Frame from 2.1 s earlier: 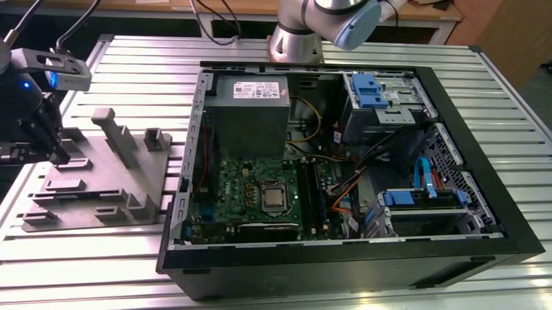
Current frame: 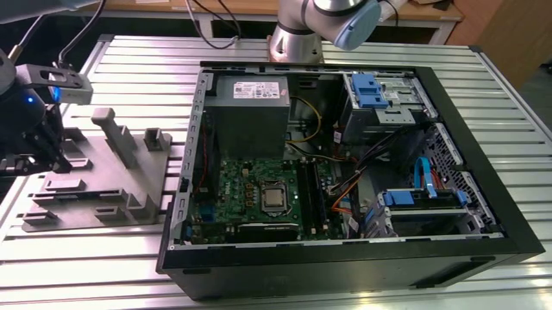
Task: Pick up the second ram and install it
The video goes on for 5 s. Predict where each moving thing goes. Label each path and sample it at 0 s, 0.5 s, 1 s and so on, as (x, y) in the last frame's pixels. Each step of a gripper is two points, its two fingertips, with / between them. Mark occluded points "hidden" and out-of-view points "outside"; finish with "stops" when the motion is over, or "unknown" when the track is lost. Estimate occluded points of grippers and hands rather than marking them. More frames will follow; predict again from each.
gripper: (70, 179)/(70, 179) (71, 183)/(71, 183) (69, 189)/(69, 189) (71, 191)/(71, 191) (75, 192)/(75, 192) (77, 194)/(77, 194) (79, 195)/(79, 195) (81, 197)/(81, 197) stops

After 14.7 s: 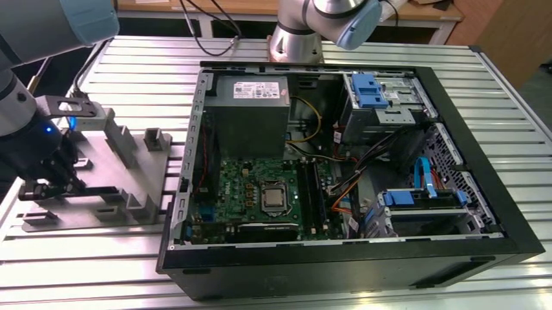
black RAM stick: (75, 193) (75, 193) (73, 191) (71, 188) (67, 184) (64, 181) (60, 178) (57, 174) (53, 171) (49, 167) (45, 162)
gripper: (83, 197)/(83, 198) (83, 197)/(82, 198) (81, 196)/(81, 197) (78, 192)/(78, 193) (74, 189)/(74, 190) (73, 187)/(72, 188) (70, 185)/(70, 185) (66, 181)/(66, 182) (62, 177)/(62, 178) (57, 172)/(57, 173) (52, 167)/(52, 168)

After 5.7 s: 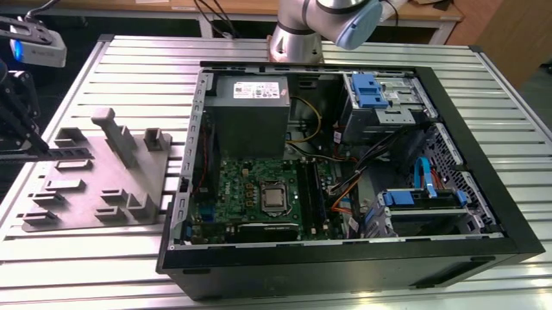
black RAM stick: (39, 156) (36, 152) (32, 148) (29, 144) (26, 141) (25, 140) (21, 137) (15, 131) (8, 124) (5, 119) (3, 115)
gripper: (46, 161)/(46, 162) (44, 158)/(43, 159) (40, 155)/(39, 156) (36, 151)/(35, 152) (33, 148)/(32, 149) (32, 148)/(32, 149) (30, 146)/(30, 147) (22, 138)/(22, 139) (16, 132)/(15, 133) (8, 125)/(8, 126) (2, 118)/(1, 119)

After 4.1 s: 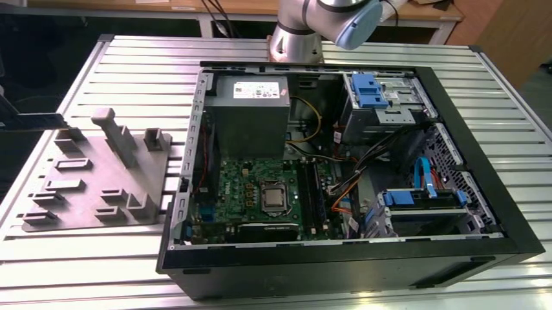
black RAM stick: (7, 122) (5, 118) (3, 114) (0, 110) (2, 109) (4, 109) (10, 109) (20, 109) (32, 109) (44, 110) (55, 110)
gripper: (14, 130)/(14, 131) (7, 123)/(6, 124) (2, 118)/(1, 119) (2, 118)/(1, 119) (2, 118)/(1, 119) (7, 118)/(7, 119) (15, 118)/(14, 119) (25, 118)/(25, 119) (39, 117)/(38, 118) (51, 117)/(51, 118) (63, 117)/(62, 118)

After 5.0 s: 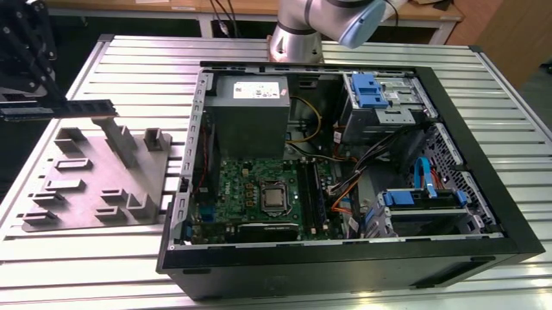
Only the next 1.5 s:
black RAM stick: (55, 110) (68, 110) (80, 110) (93, 109)
gripper: (63, 117)/(62, 118) (75, 117)/(75, 117) (87, 116)/(87, 117) (101, 116)/(101, 117)

